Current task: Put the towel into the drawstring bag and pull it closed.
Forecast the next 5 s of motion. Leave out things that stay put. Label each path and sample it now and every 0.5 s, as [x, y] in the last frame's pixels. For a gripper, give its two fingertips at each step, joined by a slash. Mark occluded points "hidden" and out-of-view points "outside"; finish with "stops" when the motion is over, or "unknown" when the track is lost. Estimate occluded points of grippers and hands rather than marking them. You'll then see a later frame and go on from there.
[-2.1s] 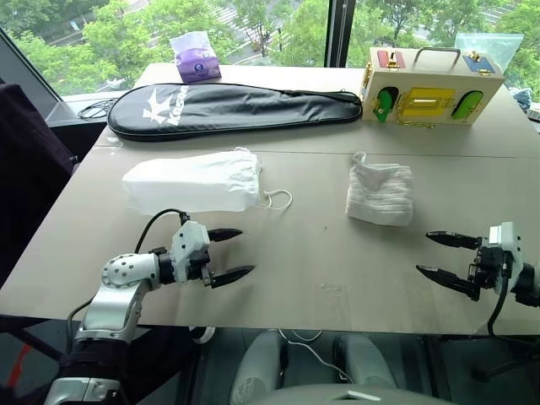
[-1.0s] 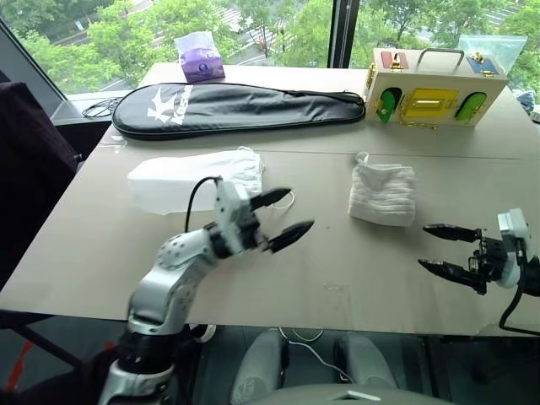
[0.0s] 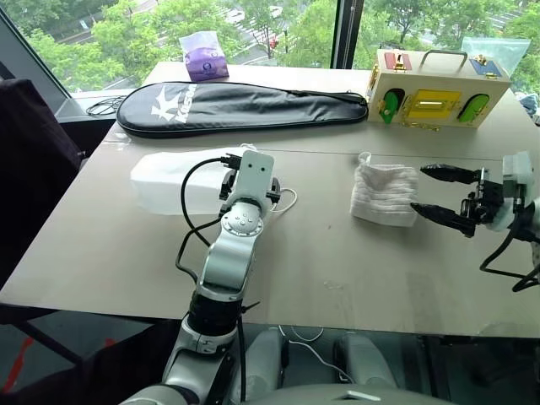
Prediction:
white drawstring bag: [201, 181] [187, 180] [179, 175] [214, 142] [238, 132] [251, 135] [267, 137] [278, 141] [275, 143] [267, 140] [266, 141]
folded pale towel: [384, 194] [384, 194] [384, 194] [380, 189] [366, 188] [353, 187] [348, 170] [335, 186] [323, 190] [315, 184] [316, 186]
left gripper: [239, 169]/[276, 179] [235, 173]/[256, 179] [235, 165]/[239, 166] [242, 123]/[246, 124] [250, 112]/[254, 113] [258, 114]/[262, 116] [271, 120]/[274, 122] [281, 133]/[285, 135] [292, 154]/[295, 157] [298, 157]/[301, 160] [301, 148]/[304, 150]
right gripper: [419, 169]/[410, 204] [412, 170]/[402, 206] [414, 169]/[400, 197] [397, 184]/[393, 190] [376, 189]/[373, 191] [354, 195]/[350, 197] [350, 178]/[347, 180] [340, 194]/[337, 196] [329, 192]/[326, 195] [321, 185]/[317, 187] [320, 191]/[316, 194]

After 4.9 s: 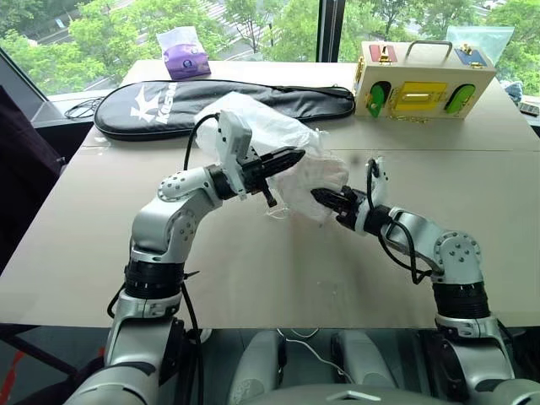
white drawstring bag: [262, 139] [284, 148] [289, 149] [287, 150] [253, 123] [258, 122] [264, 111] [282, 128] [299, 132] [321, 150] [316, 152]
folded pale towel: [310, 185] [338, 192] [337, 169] [327, 183] [313, 167] [307, 167] [297, 137] hidden hidden [322, 155] [317, 154]
left gripper: [302, 149]/[305, 152] [296, 142]/[300, 144] [300, 147]/[303, 149] [300, 149]/[304, 150] [314, 162]/[317, 165] [320, 154]/[323, 156] [324, 152]/[327, 154] [328, 151]/[331, 154] [326, 149]/[329, 152] [312, 135]/[316, 137] [310, 126]/[314, 127]
right gripper: [314, 189]/[310, 192] [343, 199]/[339, 202] [342, 174]/[338, 176] [334, 191]/[331, 193] [313, 171]/[310, 174] [302, 171]/[299, 174] [308, 149]/[305, 152] [312, 144]/[308, 147] [310, 145]/[305, 149] [314, 143]/[309, 148] [344, 180]/[321, 194]

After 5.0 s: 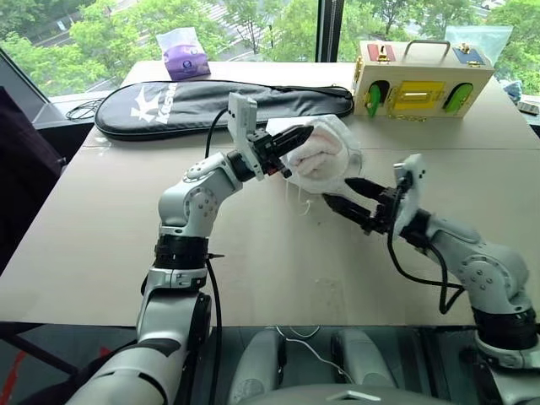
white drawstring bag: [316, 152] [316, 151] [316, 150] [314, 159] [314, 159] [314, 159] [314, 159] [314, 158] [312, 143] [306, 136] [306, 125]
left gripper: [310, 126]/[314, 127] [314, 123]/[317, 124] [317, 120]/[321, 121] [289, 100]/[307, 110] [293, 208]/[303, 235] [319, 224]/[329, 251] [329, 231]/[336, 246] [309, 216]/[312, 219] [230, 150]/[234, 153] [163, 131]/[166, 132] [110, 91]/[113, 93]
right gripper: [344, 180]/[321, 194] [360, 167]/[347, 175] [375, 154]/[372, 156] [378, 144]/[375, 146] [377, 135]/[374, 138] [376, 135]/[373, 138] [376, 135]/[373, 138] [377, 136]/[374, 138] [408, 123]/[405, 125] [429, 119]/[425, 121] [465, 111]/[462, 113]

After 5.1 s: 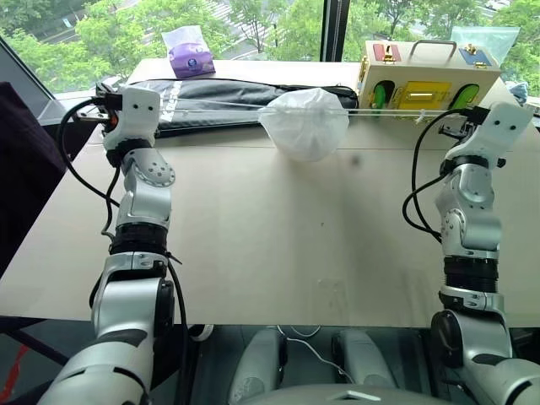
white drawstring bag: [305, 123] [310, 134] [308, 150] [306, 170] [302, 169] [294, 166] [291, 166] [285, 165] stops
left gripper: [100, 84]/[103, 85] [91, 88]/[94, 89] [163, 118]/[167, 123] [248, 161]/[254, 177] [226, 167]/[238, 190] [221, 154]/[235, 168] [192, 174]/[203, 189] [191, 181]/[197, 189] [201, 171]/[205, 175] [211, 150]/[214, 156] [217, 133]/[221, 138]
right gripper: [472, 110]/[469, 111] [499, 112]/[496, 114] [471, 125]/[464, 128] [435, 161]/[418, 172] [443, 186]/[419, 206] [447, 186]/[424, 203] [435, 192]/[411, 209] [423, 197]/[401, 214] [366, 178]/[344, 195] [275, 145]/[253, 160] [244, 154]/[220, 170]

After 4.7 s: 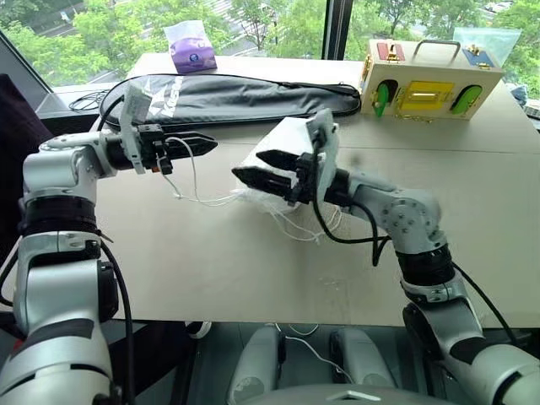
left gripper: [214, 139]/[219, 144] [220, 128]/[223, 134] [225, 117]/[228, 123] [231, 111]/[234, 116] [234, 111]/[238, 116] [236, 111]/[239, 116] [240, 111]/[244, 116] [239, 113]/[242, 118] [245, 135]/[249, 140] [256, 130]/[259, 136] [255, 120]/[259, 125]
right gripper: [256, 154]/[231, 170] [236, 153]/[213, 170] [217, 152]/[194, 170] [208, 150]/[188, 165] [209, 144]/[197, 153] [209, 146]/[189, 160] [203, 139]/[196, 144] [198, 145]/[195, 147] [251, 139]/[249, 141] [286, 150]/[284, 152] [311, 155]/[308, 157]

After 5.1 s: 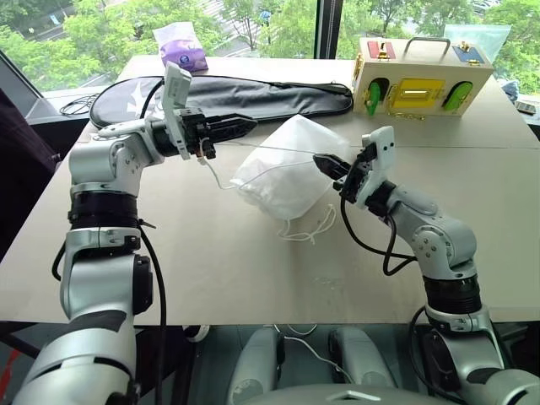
white drawstring bag: [289, 166] [289, 166] [291, 166] [286, 166] [281, 165] [286, 167] [291, 170] [289, 170] [284, 169] [274, 170] [271, 170]
left gripper: [254, 119]/[258, 123] [252, 124]/[262, 132] [251, 111]/[256, 113] [248, 111]/[253, 113] [246, 111]/[251, 113] [259, 104]/[264, 106] [266, 100]/[270, 102] [263, 109]/[267, 112] [260, 119]/[265, 123] [251, 126]/[256, 130] [254, 124]/[259, 127]
right gripper: [316, 154]/[313, 157] [313, 154]/[310, 157] [316, 165]/[314, 167] [297, 160]/[293, 163] [277, 156]/[273, 159] [247, 151]/[243, 154] [227, 144]/[223, 147] [226, 147]/[223, 150] [240, 151]/[236, 154] [252, 146]/[248, 149] [239, 155]/[229, 164]

